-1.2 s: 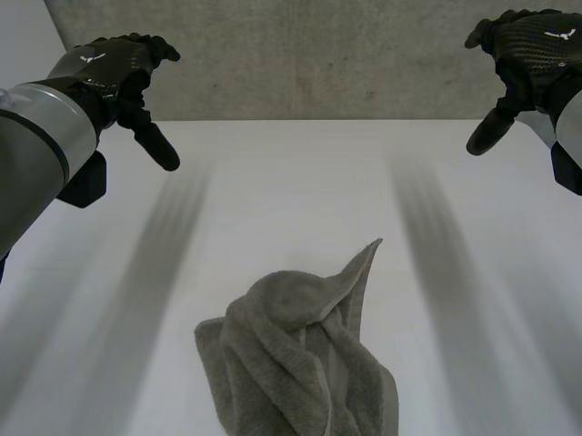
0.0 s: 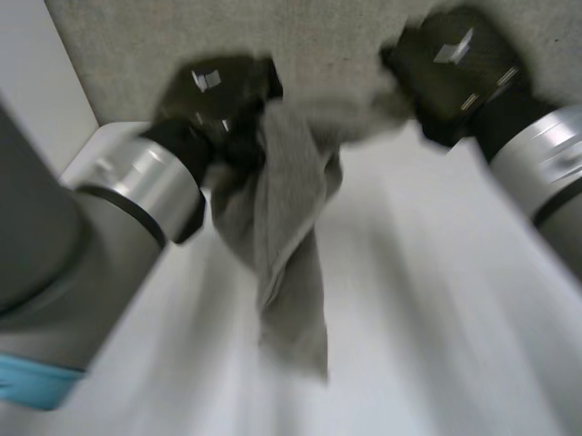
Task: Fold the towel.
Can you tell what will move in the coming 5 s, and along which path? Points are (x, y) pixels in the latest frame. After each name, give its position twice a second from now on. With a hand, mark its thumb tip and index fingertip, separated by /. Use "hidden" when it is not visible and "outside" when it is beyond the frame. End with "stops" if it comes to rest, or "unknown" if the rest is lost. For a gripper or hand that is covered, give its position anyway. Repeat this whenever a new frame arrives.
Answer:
gray towel: (291, 204) (293, 234) (296, 263) (338, 256) (378, 252) (401, 244) (398, 170) (354, 142) (327, 213) (335, 220) (337, 244)
left robot hand: (257, 158)/(276, 96) (271, 182)/(293, 114) (285, 206)/(311, 133) (269, 267)/(287, 194) (260, 321)/(271, 253) (268, 298)/(276, 256) (235, 124)/(241, 105) (192, 150)/(199, 133) (195, 257)/(204, 237) (169, 253)/(181, 232) (125, 262)/(137, 245)
right robot hand: (416, 118)/(392, 80) (416, 171)/(394, 135) (415, 224)/(397, 191) (473, 191)/(454, 153) (533, 157)/(516, 117) (580, 132)/(577, 95) outside (487, 160)/(471, 132) (495, 269)/(474, 238) (521, 268)/(497, 233) (544, 284)/(512, 250)

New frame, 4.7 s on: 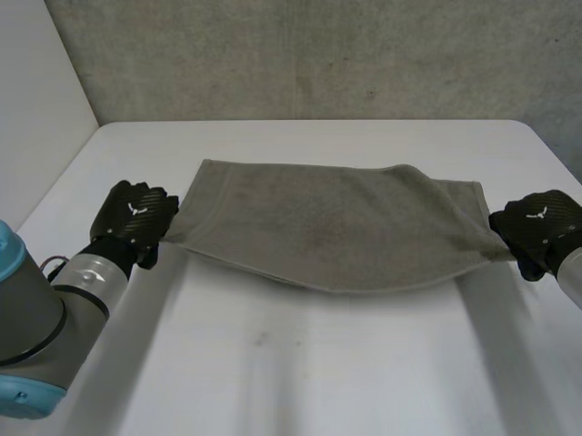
gray towel: (335, 225) (338, 256) (346, 254) (352, 252) (351, 250) (350, 248) (317, 251) (305, 257) (332, 266) (317, 272) (303, 278)
left robot hand: (156, 249)/(169, 227) (104, 272)/(116, 256) (157, 240)/(175, 198) (197, 219)/(219, 153) (188, 245)/(208, 167) (178, 247)/(194, 162) (177, 243)/(191, 158) (196, 247)/(214, 161) (209, 254)/(228, 166) (236, 278)/(251, 194) (262, 302)/(274, 222)
right robot hand: (522, 267)/(496, 230) (559, 295)/(523, 263) (533, 259)/(503, 214) (514, 238)/(488, 186) (518, 281)/(496, 239) (440, 223)/(415, 190) (320, 227)/(286, 178) (379, 272)/(344, 214) (426, 282)/(404, 240) (390, 296)/(366, 240) (354, 309)/(327, 241)

